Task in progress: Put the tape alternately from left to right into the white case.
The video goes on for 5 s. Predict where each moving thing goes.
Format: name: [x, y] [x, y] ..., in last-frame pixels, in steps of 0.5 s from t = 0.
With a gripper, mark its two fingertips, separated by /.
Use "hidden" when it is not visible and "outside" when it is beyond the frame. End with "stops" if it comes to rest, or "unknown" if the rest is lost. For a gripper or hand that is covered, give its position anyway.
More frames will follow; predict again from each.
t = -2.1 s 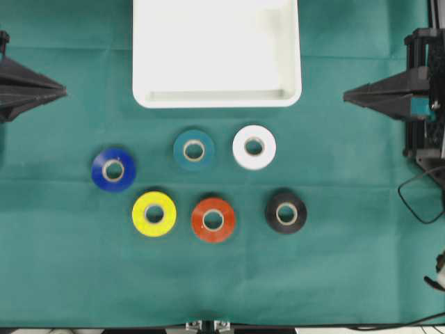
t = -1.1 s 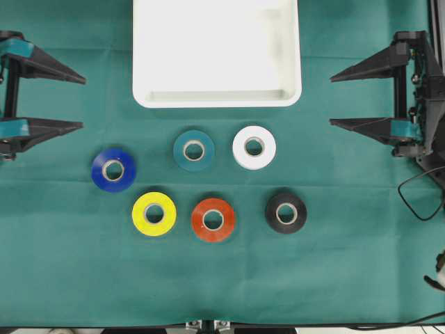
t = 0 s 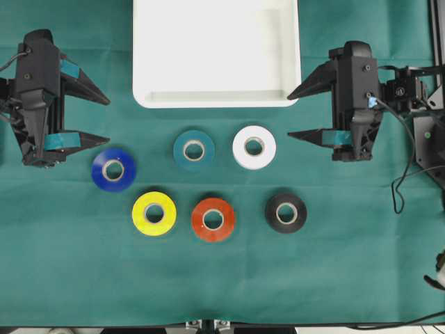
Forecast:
white tape roll: [254, 147] [254, 147] [254, 147] [254, 147] [254, 147] [254, 147] hidden hidden [245, 129] [246, 111] [254, 92]
robot's right gripper: [291, 138]/[292, 94] [288, 154]/[288, 111] [272, 176]/[272, 135] [267, 178]/[267, 139] [256, 179]/[258, 142] [251, 175]/[255, 139] [249, 168]/[251, 149] [249, 164]/[251, 151] [240, 154]/[242, 139] [243, 124]/[246, 110] [254, 89]/[259, 76]

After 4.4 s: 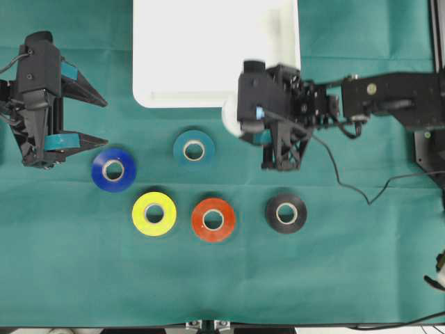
white tape roll: [245, 115] [252, 96] [260, 77] [262, 70] stops
robot's left gripper: [106, 108]/[106, 141] [105, 108]/[105, 141] [105, 108]/[105, 141] [105, 108]/[105, 141] [105, 108]/[105, 141] [104, 108]/[104, 141] [103, 108]/[104, 141] [103, 109]/[103, 141] [102, 109]/[103, 142] [99, 122]/[98, 154] [91, 135]/[90, 166]
robot's right gripper: [240, 137]/[242, 122] [254, 92]/[259, 79] [255, 84]/[260, 72] [256, 86]/[261, 73] [252, 96]/[265, 63] [252, 93]/[265, 60] [259, 103]/[270, 67] [257, 142]/[262, 103] [261, 161]/[262, 122] stops

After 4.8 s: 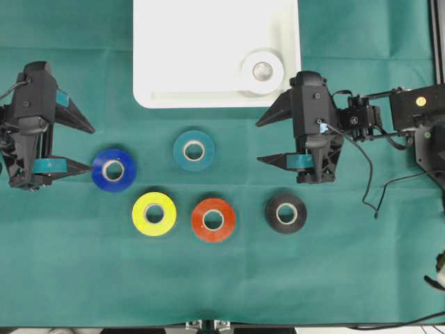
blue tape roll: [113, 170] [113, 170] [113, 170] [113, 170] [113, 170] [112, 167] [113, 167] [117, 159] [130, 124] [153, 73] [198, 62]
robot's left gripper: [93, 134]/[91, 166] [93, 137]/[93, 167] [108, 141]/[110, 170] [111, 141]/[113, 170] [110, 139]/[113, 167] [114, 151]/[114, 155] [114, 151]/[114, 154] [114, 149]/[114, 152] [132, 104]/[133, 107] [154, 56]/[155, 60] [201, 45]/[201, 48]

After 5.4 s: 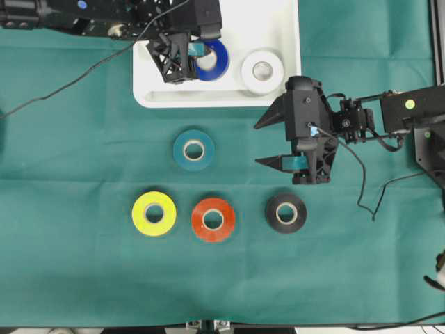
blue tape roll: [208, 60] [211, 70] stops
robot's left gripper: [210, 44]/[210, 47] [214, 53]/[214, 58] [213, 37]/[216, 73] [197, 41]/[200, 79] [175, 58]/[175, 97] [154, 96]/[154, 134] [140, 133]/[142, 169] [132, 135]/[135, 171] stops
robot's right gripper: [258, 164]/[259, 125] [258, 164]/[259, 125] [258, 164]/[258, 125] [258, 164]/[258, 125] [258, 164]/[258, 125] [258, 164]/[259, 125] [258, 164]/[258, 125] [257, 166]/[257, 128] [239, 202]/[239, 163] [220, 215]/[223, 177] [207, 219]/[213, 183]

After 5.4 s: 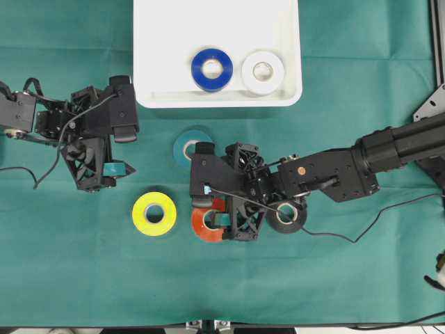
red tape roll: [213, 219] [213, 217] [216, 215] [226, 205] [238, 162] [246, 99] [254, 55] [258, 21] [263, 21] [262, 24] [261, 25]
robot's right gripper: [208, 220]/[214, 185] [208, 219]/[215, 184] [209, 209]/[211, 196] [220, 203]/[223, 189] [235, 151]/[239, 138] [244, 90]/[249, 77] [253, 45]/[260, 33] [258, 13]/[266, 3] [261, 14]/[269, 4] [260, 18]/[273, 2] [262, 24]/outside

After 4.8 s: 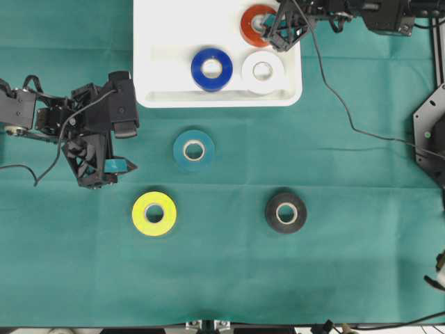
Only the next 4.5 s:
robot's left gripper: [132, 132]/[135, 168] [132, 133]/[135, 168] [132, 132]/[135, 167] [132, 132]/[135, 167] [132, 132]/[135, 167] [132, 133]/[136, 168] [134, 151]/[137, 186] [149, 179]/[151, 214] [151, 182]/[155, 216] [155, 192]/[156, 207]
robot's right gripper: [260, 24]/outside [256, 31]/[276, 3] [245, 75]/[260, 41] [240, 120]/[248, 83] [244, 155]/[247, 117] [248, 164]/[249, 126] stops

